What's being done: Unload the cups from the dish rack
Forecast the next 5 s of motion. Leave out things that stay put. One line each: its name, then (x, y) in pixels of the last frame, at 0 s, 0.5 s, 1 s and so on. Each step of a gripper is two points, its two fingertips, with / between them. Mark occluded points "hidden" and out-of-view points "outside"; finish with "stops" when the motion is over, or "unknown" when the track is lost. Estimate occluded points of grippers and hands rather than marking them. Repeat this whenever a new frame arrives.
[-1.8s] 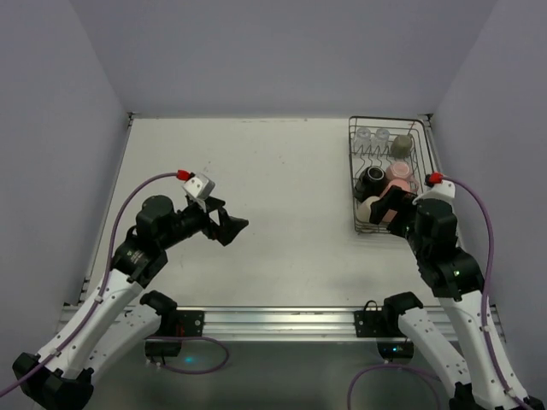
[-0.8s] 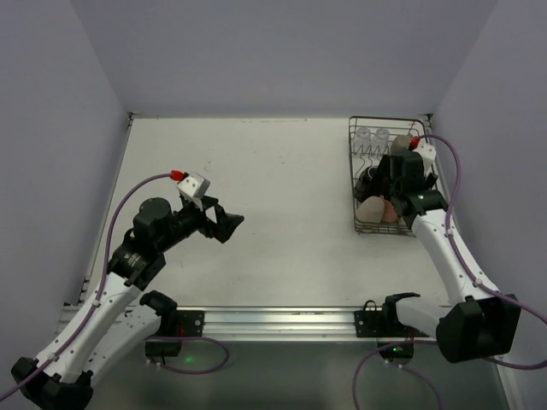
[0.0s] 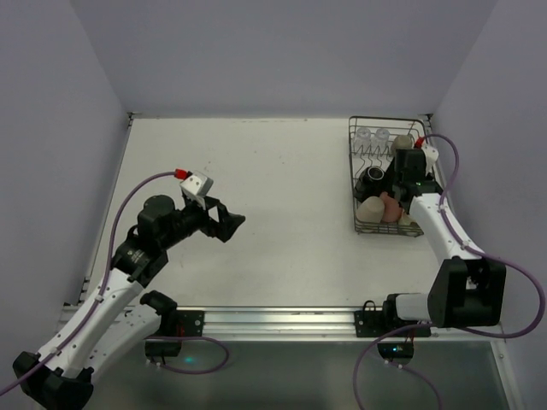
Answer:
salmon plastic tumbler: (391, 205) (392, 183) (347, 183) (297, 195) (265, 180) (222, 171) (194, 179) (188, 179) (185, 176) stops
robot's left gripper: (220, 201)/(244, 217) (228, 203)/(251, 217) (262, 201)/(269, 207) (276, 202)/(278, 208) (272, 182)/(273, 182) (218, 172)/(219, 172) (199, 179)/(201, 179) (181, 176)/(207, 177) (199, 154)/(231, 157) (227, 199)/(250, 214) (227, 199)/(249, 216)
robot's right gripper: (388, 186)/(408, 196) (404, 169)/(425, 181) (347, 172)/(361, 173) (303, 195)/(310, 192) (295, 200)/(310, 200) (309, 211)/(332, 210) (309, 219)/(332, 216) (308, 219)/(332, 216) (325, 213)/(346, 213) (365, 201)/(392, 210) (362, 205)/(386, 212)

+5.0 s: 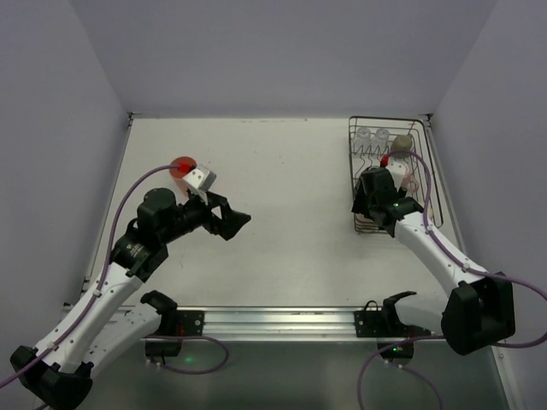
beige tumbler: (370, 210) (373, 197) (326, 195) (297, 198) (267, 194) (235, 181) hidden hidden hidden (219, 178) (219, 178)
robot's left gripper: (227, 199)/(249, 216) (237, 202)/(257, 218) (271, 209)/(279, 217) (284, 210)/(286, 213) (272, 166)/(273, 166) (235, 182)/(237, 182) (229, 182)/(233, 183) (217, 171)/(244, 177) (241, 164)/(268, 178) (238, 215)/(257, 237) (239, 223)/(256, 250)
robot's right gripper: (362, 206)/(385, 212) (372, 194)/(393, 201) (329, 195)/(343, 194) (298, 215)/(304, 212) (307, 212)/(323, 210) (313, 220)/(335, 219) (313, 223)/(335, 222) (317, 222)/(341, 222) (352, 196)/(372, 201) (407, 195)/(430, 210) (412, 208)/(437, 224)

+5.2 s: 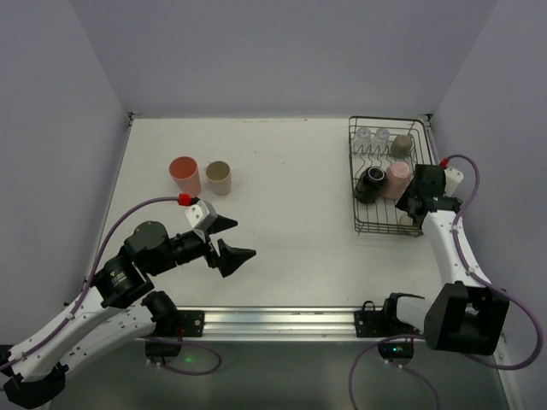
cream metal cup with brown band: (413, 217) (413, 217) hidden (320, 202) (303, 217) (286, 196) (265, 175) (251, 177) stops
robot's left gripper: (238, 223)/(256, 250) (240, 223)/(258, 249) (244, 224)/(262, 245) (275, 220)/(289, 234) (295, 218)/(299, 222) (290, 190)/(291, 190) (265, 178)/(265, 178) (256, 180)/(261, 182) (244, 165)/(271, 174) (247, 167)/(274, 180) (223, 203)/(249, 219)
robot's right gripper: (410, 208)/(435, 223) (407, 206)/(427, 218) (408, 185)/(429, 199) (326, 203)/(337, 202) (311, 221)/(314, 217) (312, 220)/(323, 218) (322, 224)/(341, 223) (322, 227)/(342, 226) (327, 211)/(349, 211) (353, 182)/(382, 192) (366, 179)/(393, 194)

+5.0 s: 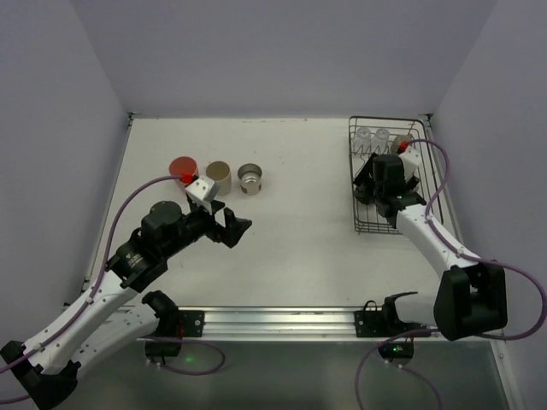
black mug: (370, 184) (370, 184) (370, 184) (369, 183) (359, 180) (337, 187) (312, 196) (295, 196) (294, 165) (286, 170) (281, 174)
robot's left gripper: (225, 204)/(250, 221) (228, 206)/(252, 224) (227, 205)/(251, 223) (227, 205)/(251, 223) (244, 204)/(264, 221) (282, 205)/(294, 212) (302, 209)/(304, 211) (296, 208)/(296, 208) (303, 168)/(305, 169) (293, 179)/(295, 180) (286, 182)/(287, 183)
robot's right gripper: (364, 177)/(391, 192) (362, 172)/(387, 188) (364, 171)/(387, 187) (363, 176)/(385, 189) (367, 163)/(391, 175) (324, 193)/(337, 198) (310, 197)/(317, 201) (313, 196)/(323, 200) (329, 202)/(351, 207) (335, 209)/(360, 212) (334, 210)/(358, 213)

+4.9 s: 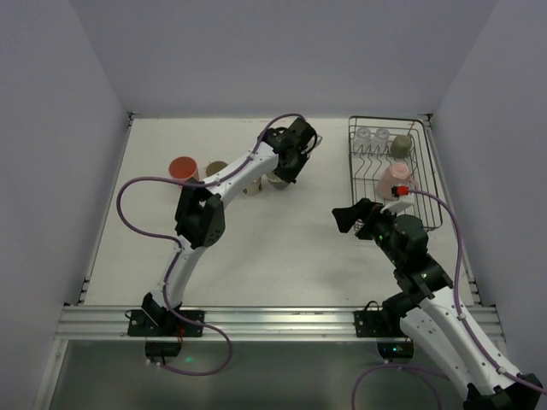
light pink mug: (397, 180) (397, 180) (397, 180) hidden (394, 181) (393, 181) (362, 190) (330, 198) (303, 203) (274, 209) (245, 214)
robot's left gripper: (287, 181)/(288, 182) (278, 177)/(290, 185) (275, 153)/(301, 166) (241, 184)/(266, 203) (235, 207)/(258, 228) (236, 209)/(259, 230) (242, 211)/(264, 231) (276, 214)/(289, 228) (294, 212)/(299, 221) (290, 220)/(291, 220) (254, 222)/(256, 223)
robot's right gripper: (334, 210)/(358, 213) (333, 210)/(357, 213) (338, 194)/(365, 200) (373, 175)/(401, 189) (383, 168)/(410, 183) (384, 174)/(408, 186) (386, 173)/(410, 186) (339, 176)/(357, 183) (299, 203)/(306, 205) (293, 205)/(295, 208) (288, 208)/(292, 212)

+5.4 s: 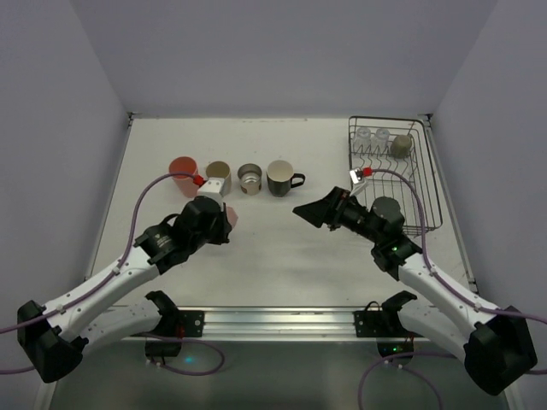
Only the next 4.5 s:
light pink mug: (220, 219) (203, 211) (198, 210) hidden hidden hidden (197, 210) stops
small clear glass: (362, 140) (362, 140) (362, 140) (362, 140) (362, 140) (362, 140) (362, 140) (362, 140) (343, 151) (295, 186)
robot's left gripper: (227, 226)/(229, 226) (213, 216)/(215, 216) (202, 217)/(208, 218) (190, 195)/(217, 196) (205, 182)/(231, 188) (219, 199)/(240, 212) (222, 201)/(244, 215) (222, 201)/(243, 214) (225, 200)/(245, 212) (262, 209)/(270, 217)
robot's right gripper: (294, 209)/(306, 209) (300, 215)/(316, 214) (303, 216)/(321, 214) (305, 206)/(325, 206) (348, 166)/(358, 170) (358, 131)/(370, 137) (359, 131)/(378, 137) (359, 135)/(373, 138) (363, 119)/(378, 123) (299, 190)/(307, 190)

